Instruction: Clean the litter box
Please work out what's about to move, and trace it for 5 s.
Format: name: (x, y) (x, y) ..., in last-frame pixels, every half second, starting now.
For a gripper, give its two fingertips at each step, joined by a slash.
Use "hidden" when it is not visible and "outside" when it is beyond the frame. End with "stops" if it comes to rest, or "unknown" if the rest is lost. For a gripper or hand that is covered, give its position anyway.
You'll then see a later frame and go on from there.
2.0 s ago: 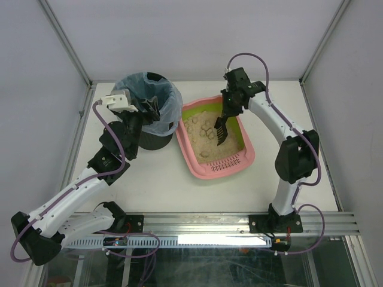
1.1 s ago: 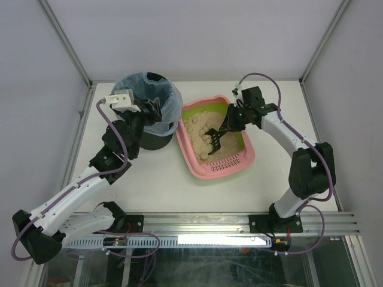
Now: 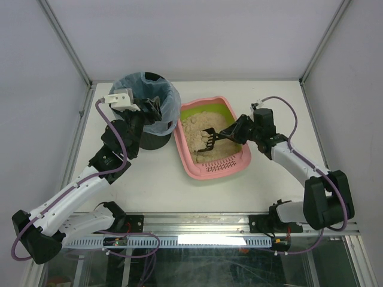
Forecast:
black slotted litter scoop: (215, 138) (223, 139) (225, 136) (223, 135) (223, 134) (223, 132) (223, 132) (218, 132) (217, 114) (216, 94) (179, 81)
beige litter clump: (204, 135) (211, 133) (212, 126) (211, 126) (211, 127) (209, 129) (208, 132) (206, 130) (203, 113) (200, 95) (163, 88)
beige litter clump: (205, 139) (217, 133) (218, 127) (218, 126) (219, 128) (217, 127) (213, 127) (211, 126) (209, 112) (207, 97) (172, 87)
robot's left gripper: (137, 98)/(157, 97) (140, 98)/(160, 96) (150, 98)/(170, 99) (151, 99)/(172, 100) (152, 98)/(172, 100) (152, 99)/(173, 101) (153, 99)/(174, 100) (153, 98)/(174, 100) (148, 96)/(169, 96) (133, 93)/(154, 89) (117, 94)/(137, 88)
robot's right gripper: (221, 132)/(222, 133) (234, 135)/(235, 136) (239, 135)/(239, 136) (238, 133)/(238, 135) (237, 133)/(237, 134) (238, 131)/(237, 132) (237, 131)/(237, 132) (233, 130)/(233, 131) (233, 126)/(233, 127) (229, 94)/(230, 96) (190, 74)/(191, 75)

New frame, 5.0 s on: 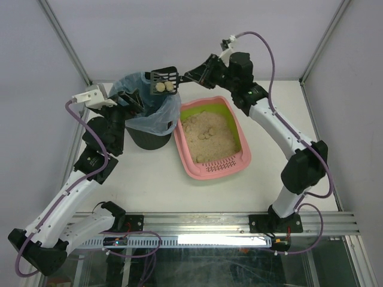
black slotted litter scoop: (177, 80) (158, 85) (172, 89) (201, 100) (225, 109) (227, 115) (227, 117) (225, 120) (222, 124) (220, 127) (216, 132)
beige litter clump: (160, 87) (142, 108) hidden hidden hidden hidden hidden hidden hidden hidden hidden
beige litter clump: (212, 132) (212, 132) (212, 132) (212, 132) (212, 132) (212, 132) (212, 132) (211, 132) (210, 131) (208, 131) (204, 130)
robot's left gripper: (116, 95)/(136, 88) (115, 94)/(135, 87) (115, 94)/(135, 87) (142, 92)/(161, 90) (174, 105)/(192, 108) (183, 143)/(199, 143) (175, 151)/(191, 150) (177, 145)/(190, 144) (179, 145)/(191, 145) (179, 144)/(190, 145) (177, 141)/(187, 142)
robot's right gripper: (186, 75)/(187, 75) (159, 81)/(161, 80) (164, 81)/(165, 80) (217, 74)/(219, 74) (235, 108)/(237, 108) (234, 113)/(236, 113) (229, 107)/(231, 107) (227, 114)/(229, 114) (222, 115)/(224, 115) (220, 120)/(222, 121) (218, 128)/(220, 128)

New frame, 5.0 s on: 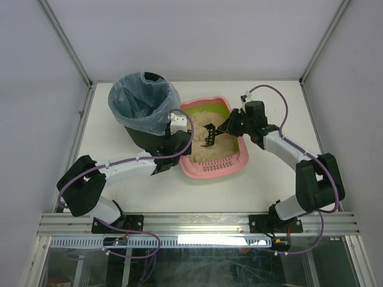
black slotted litter scoop: (215, 133) (217, 134) (224, 138) (228, 135) (229, 132) (230, 128) (224, 111) (215, 84) (172, 74) (149, 78) (175, 73)
beige litter clump: (203, 130) (208, 132) (215, 135) (219, 130) (220, 127) (221, 124) (215, 104) (204, 77) (159, 71) (136, 99) hidden
beige litter clump: (200, 138) (203, 137) (209, 138) (213, 134) (214, 132) (214, 129) (210, 110) (199, 84) (159, 81) hidden hidden
robot's right gripper: (218, 128)/(220, 129) (228, 129)/(229, 129) (235, 136)/(236, 137) (241, 135)/(241, 136) (241, 131)/(241, 132) (241, 127)/(241, 128) (240, 126)/(241, 127) (238, 87)/(238, 88) (180, 69)/(182, 70) (154, 78)/(155, 76) (164, 76)/(165, 74)

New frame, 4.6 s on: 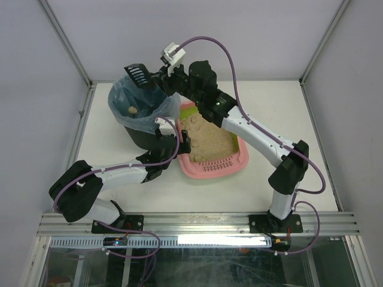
black slotted litter scoop: (147, 77) (186, 71) (217, 99) (221, 119) (213, 124) (206, 126) (209, 129) (219, 134) (227, 136) (228, 135) (227, 133)
beige litter clump: (193, 119) (193, 119) (193, 119) (193, 119) (194, 119) (193, 117) (195, 122) (206, 125) (216, 127) stops
robot's right gripper: (154, 76)/(155, 74) (179, 74)/(180, 73) (230, 95)/(232, 95) (227, 114)/(229, 114) (219, 118)/(220, 119) (208, 122)/(209, 122) (216, 126)/(217, 127) (232, 130)/(233, 130) (239, 139)/(239, 140) (243, 136)/(243, 137) (240, 133)/(240, 134)

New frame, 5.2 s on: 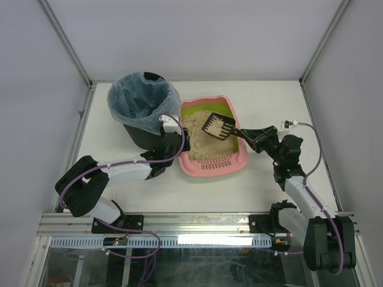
black slotted litter scoop: (228, 129) (229, 126) (227, 124) (225, 123) (218, 97) (181, 64) (158, 80) (177, 75) (209, 78) (226, 122) (225, 132)
beige litter clump: (217, 123) (217, 121) (215, 120) (213, 118) (205, 93) (166, 66) (144, 93) hidden hidden hidden hidden
robot's right gripper: (241, 130)/(241, 131) (241, 126)/(241, 128) (241, 124)/(241, 125) (238, 122)/(238, 123) (237, 95)/(237, 96) (189, 60)/(190, 61) (159, 79)/(161, 78) (162, 81)/(164, 79) (227, 77)/(229, 77) (227, 119)/(229, 119) (228, 127)/(230, 127)

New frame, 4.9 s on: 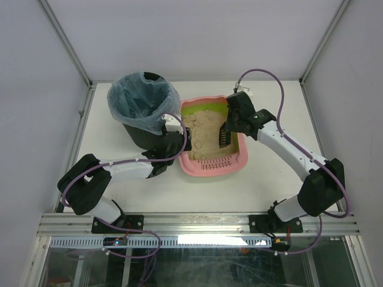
black slotted litter scoop: (227, 131) (215, 136) (205, 139) (212, 141) (222, 138) (227, 135) (228, 134) (227, 134) (225, 133) (225, 134) (224, 136)
robot's right gripper: (229, 126)/(230, 126) (216, 133)/(218, 134) (210, 136)/(211, 137) (224, 135)/(225, 136) (236, 137)/(237, 138) (241, 133)/(241, 134) (240, 136)/(240, 137) (240, 134)/(240, 135) (239, 131)/(239, 133) (240, 132)/(240, 133) (237, 134)/(237, 135)

